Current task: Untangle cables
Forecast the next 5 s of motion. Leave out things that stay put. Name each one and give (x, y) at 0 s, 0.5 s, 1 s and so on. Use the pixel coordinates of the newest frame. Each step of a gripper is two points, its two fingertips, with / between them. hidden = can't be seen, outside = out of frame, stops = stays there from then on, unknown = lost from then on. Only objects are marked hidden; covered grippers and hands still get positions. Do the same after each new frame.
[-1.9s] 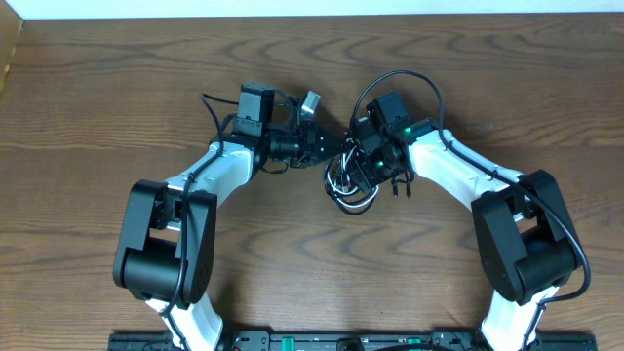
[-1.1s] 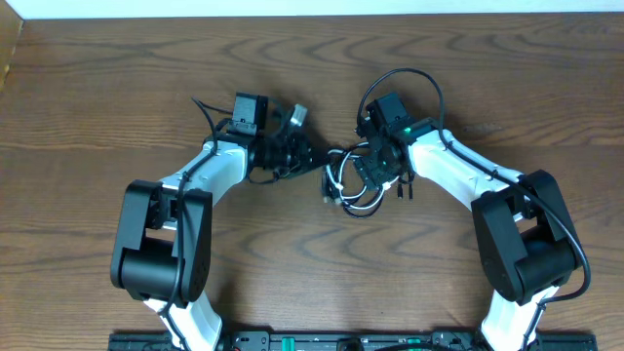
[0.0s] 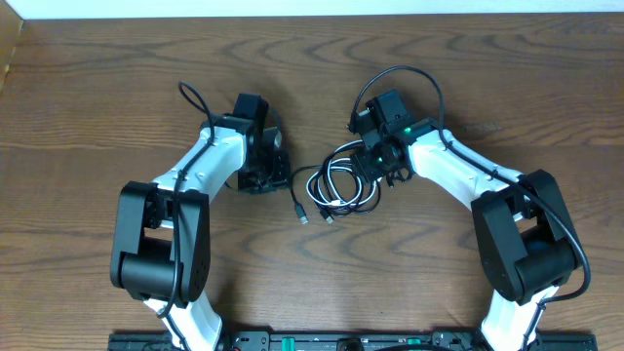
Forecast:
robot's left gripper: (278, 188)/(292, 185) (290, 194)/(315, 193) (292, 199)/(317, 199) (293, 198)/(314, 199) (280, 194)/(304, 196) (286, 196)/(311, 197) (291, 196)/(316, 194) (297, 194)/(317, 191) (300, 191)/(314, 190) (299, 192)/(315, 189) (287, 198)/(307, 194)
robot's right gripper: (354, 170)/(372, 160) (352, 166)/(367, 160) (367, 166)/(392, 156) (382, 163)/(403, 154) (403, 155)/(403, 155) (403, 156)/(405, 155) stops

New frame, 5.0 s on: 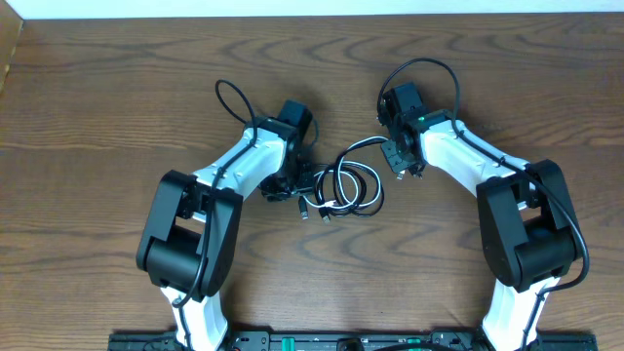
black USB cable: (349, 181) (349, 181) (350, 181) (351, 181) (354, 181) (358, 181) (357, 181) (355, 182) (343, 181) (327, 179) (301, 175)
white USB cable: (349, 177) (350, 177) (351, 177) (352, 177) (355, 177) (359, 178) (358, 178) (357, 179) (345, 177) (329, 175) (305, 171)
robot's left gripper: (287, 198)/(307, 194) (286, 191)/(306, 188) (296, 188)/(316, 186) (291, 184)/(315, 182) (297, 185)/(321, 183) (300, 190)/(323, 189) (299, 193)/(317, 195) (309, 190)/(313, 191) (303, 188)/(305, 189) (272, 187)/(273, 187) (230, 185)/(232, 185)

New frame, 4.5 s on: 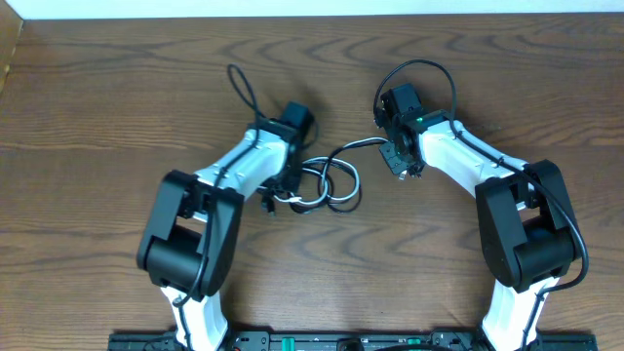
black USB cable: (327, 179) (301, 175) (276, 170) (253, 164) (248, 165) (246, 166) (261, 162) (281, 164) (290, 165) (298, 167) (305, 173)
white USB cable: (329, 175) (305, 171) (282, 167) (260, 163) (253, 164) (252, 165) (266, 162) (284, 161) (293, 161) (300, 163) (307, 170)
robot's left gripper: (272, 187)/(273, 187) (230, 185)/(232, 185) (190, 190)/(192, 189) (150, 199)/(151, 198) (126, 205)/(128, 204) (122, 207)/(123, 206) (159, 184)/(161, 183) (209, 171)/(210, 170) (221, 165)/(223, 165) (247, 163)/(249, 163) (258, 177)/(260, 176)

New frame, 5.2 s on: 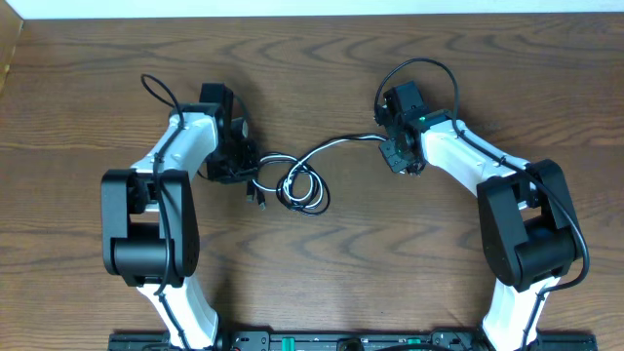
black USB cable: (307, 175) (307, 176) (307, 177) (309, 178) (310, 180) (302, 182) (295, 183) (302, 180) (306, 178) stops
white USB cable: (309, 173) (309, 173) (309, 174) (311, 175) (312, 177) (305, 179) (299, 180) (306, 178) stops
robot's left gripper: (246, 177)/(256, 175) (243, 190)/(263, 184) (271, 219)/(288, 209) (277, 216)/(292, 204) (277, 221)/(291, 211) (242, 210)/(259, 204) (220, 208)/(240, 203) (240, 201)/(266, 191) (253, 203)/(277, 192) stops

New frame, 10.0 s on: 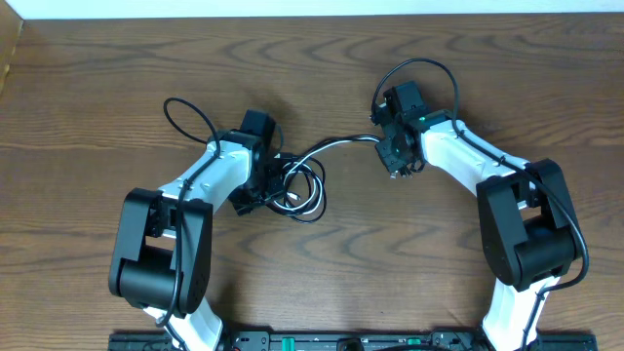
black USB cable: (306, 179) (300, 180) (294, 181) (288, 182) (269, 179) (255, 177) (257, 177) (277, 176) (297, 176) stops
white USB cable: (307, 178) (301, 179) (295, 180) (289, 181) (271, 178) (257, 176) (259, 176) (277, 175) (296, 175) stops
robot's left gripper: (253, 208)/(277, 198) (251, 205)/(278, 194) (247, 211)/(272, 202) (210, 207)/(235, 201) (180, 211)/(204, 200) (162, 217)/(183, 200) (163, 219)/(180, 200) (223, 191)/(231, 187) (248, 194)/(264, 190) (241, 217)/(267, 207) (247, 214)/(270, 204)

